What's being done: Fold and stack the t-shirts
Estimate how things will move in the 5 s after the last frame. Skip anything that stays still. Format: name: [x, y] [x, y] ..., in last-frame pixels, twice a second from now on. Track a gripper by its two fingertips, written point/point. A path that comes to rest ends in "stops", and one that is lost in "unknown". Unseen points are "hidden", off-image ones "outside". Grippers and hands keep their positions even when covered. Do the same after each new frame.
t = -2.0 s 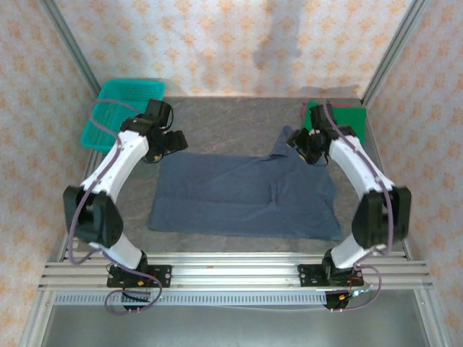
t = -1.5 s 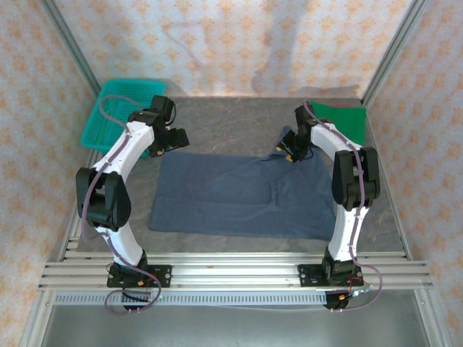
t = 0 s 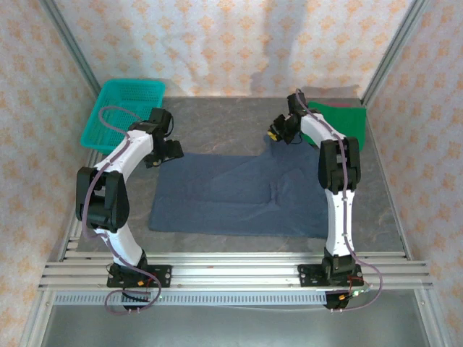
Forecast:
robot's left gripper: [156, 162]/[176, 156] [156, 165]/[176, 159] [157, 161]/[177, 155] [157, 160]/[177, 154] [157, 154]/[176, 148] [159, 154]/[175, 151] [165, 154]/[169, 153] [167, 155]/[167, 155] [165, 149]/[165, 149] [164, 150]/[164, 150] [161, 151]/[161, 151]
robot's right gripper: [269, 134]/[271, 136] [284, 120]/[290, 127] [286, 122]/[294, 126] [285, 125]/[290, 127] [290, 128]/[290, 128] [293, 131]/[293, 131] [294, 129]/[294, 129] [294, 126]/[294, 126] [295, 119]/[295, 119] [296, 122]/[296, 122] [302, 126]/[302, 126]

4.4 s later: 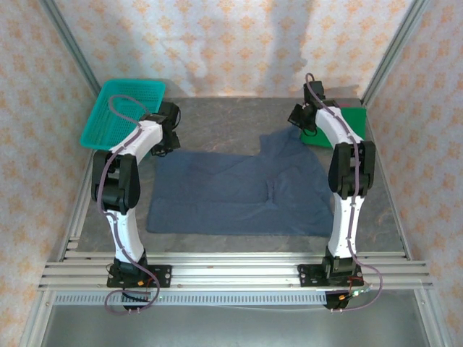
dark blue t-shirt: [245, 190] [245, 190] [245, 193] [244, 199] [243, 204] [243, 208] stops
robot's left gripper: [164, 149]/[164, 149] [162, 150]/[162, 150] [158, 159]/[158, 159] [155, 169]/[155, 169] [151, 182]/[151, 182] [149, 202]/[149, 202] [140, 205]/[159, 199] [173, 172]/[195, 168] [189, 170]/[211, 169] [189, 170]/[210, 170] [188, 175]/[209, 175]
robot's right gripper: [296, 122]/[296, 122] [301, 124]/[301, 124] [310, 137]/[310, 137] [318, 156]/[318, 156] [322, 181]/[322, 181] [323, 196]/[323, 196] [318, 205]/[329, 216] [284, 178]/[297, 185] [274, 187]/[285, 191] [279, 191]/[279, 191] [278, 203]/[278, 203]

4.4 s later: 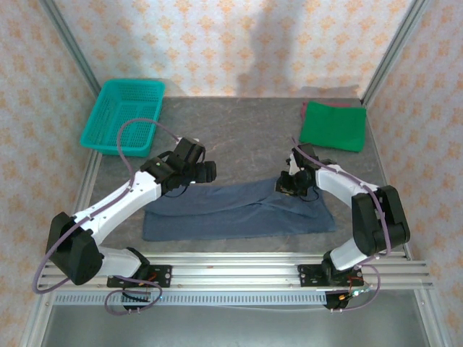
dark blue t-shirt: [242, 208] [242, 208] [242, 208] [242, 208] [242, 208] [250, 206] [250, 206] [250, 206] [247, 200] [233, 180] [223, 163]
robot's left gripper: [189, 170]/[211, 170] [188, 173]/[209, 173] [189, 179]/[209, 179] [190, 180]/[209, 178] [175, 183]/[193, 179] [165, 187]/[182, 183] [156, 160]/[176, 151] [169, 162]/[180, 159] [174, 202]/[177, 201] [167, 207]/[171, 206] [186, 213]/[191, 212]
robot's right gripper: [278, 190]/[281, 191] [278, 195]/[278, 195] [277, 210]/[289, 217] [299, 182]/[307, 189] [308, 169]/[313, 174] [323, 173]/[323, 173] [322, 148]/[333, 161] [318, 170]/[321, 173] [303, 194]/[303, 194] [278, 145]/[279, 146] [243, 103]/[244, 107]

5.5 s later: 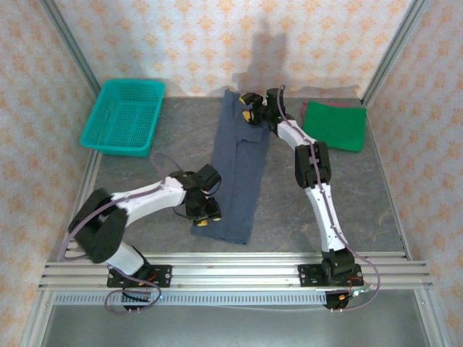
dark blue t-shirt: [237, 168] [237, 168] [237, 168] [237, 168] [238, 168] [239, 168] [241, 165] [242, 158] [243, 150] stops
robot's left gripper: [207, 222]/[217, 219] [184, 209]/[200, 201] [186, 229]/[199, 225] [187, 230]/[198, 227] [197, 231]/[202, 230] [205, 232]/[205, 232] [201, 226]/[201, 226] [214, 190]/[214, 190] [219, 160]/[219, 160] [217, 155]/[217, 155] [222, 148]/[226, 147]
robot's right gripper: [239, 99]/[242, 112] [256, 125]/[266, 138] [246, 230]/[261, 238] [238, 237]/[250, 243] [240, 239]/[240, 239] [245, 238]/[245, 238] [256, 239]/[256, 239] [265, 201]/[265, 201] [267, 177]/[267, 177] [266, 167]/[266, 167] [261, 154]/[267, 159]

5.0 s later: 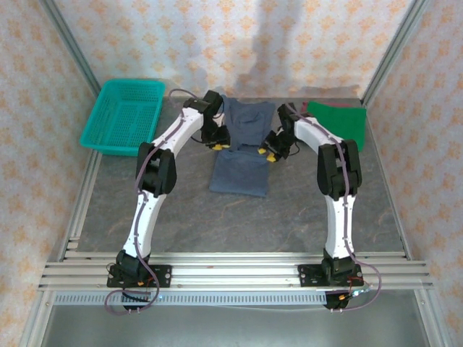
dark blue t-shirt: [243, 147] [243, 147] [243, 147] [243, 147] [244, 147] [242, 156] [239, 169] [236, 183] [236, 179] [236, 173] [237, 171]
robot's left gripper: [222, 147]/[227, 146] [202, 135]/[217, 130] [195, 182]/[210, 176] [203, 189]/[216, 182] [210, 189]/[220, 183] [218, 186]/[219, 186] [209, 196]/[210, 196] [203, 224]/[204, 224] [203, 212]/[203, 212] [207, 179]/[208, 178] [214, 158]/[215, 158]
robot's right gripper: [262, 153]/[267, 158] [273, 135]/[281, 148] [268, 191]/[279, 204] [257, 188]/[265, 199] [256, 187]/[262, 195] [258, 189]/[258, 189] [253, 194]/[253, 195] [256, 222]/[256, 223] [254, 214]/[255, 214] [258, 180]/[258, 180] [263, 164]/[263, 164]

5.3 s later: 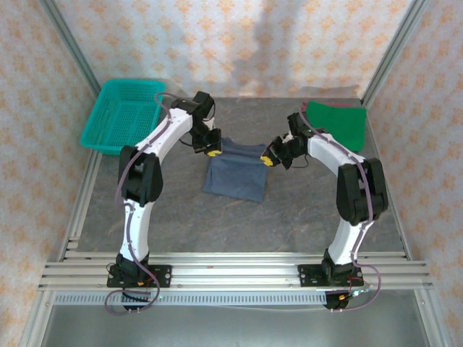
dark blue t-shirt: [237, 171] [237, 170] [237, 169] [238, 167] [238, 164] [239, 163] [239, 163] [239, 163] [238, 164] [234, 173] [231, 181]
robot's left gripper: [217, 153]/[217, 153] [208, 123]/[222, 115] [177, 124]/[198, 118] [154, 168]/[179, 163] [142, 180]/[168, 174] [141, 182]/[167, 176] [165, 175]/[189, 168] [229, 139]/[229, 139] [219, 141]/[219, 141] [213, 152]/[218, 152] [201, 119]/[221, 115]
robot's right gripper: [263, 160]/[263, 160] [269, 118]/[276, 131] [265, 135]/[283, 144] [261, 158]/[279, 161] [255, 150]/[272, 153] [253, 143]/[270, 145] [255, 146]/[272, 149] [248, 162]/[257, 165] [244, 180]/[249, 182] [233, 198]/[240, 201] [254, 168]/[275, 171]

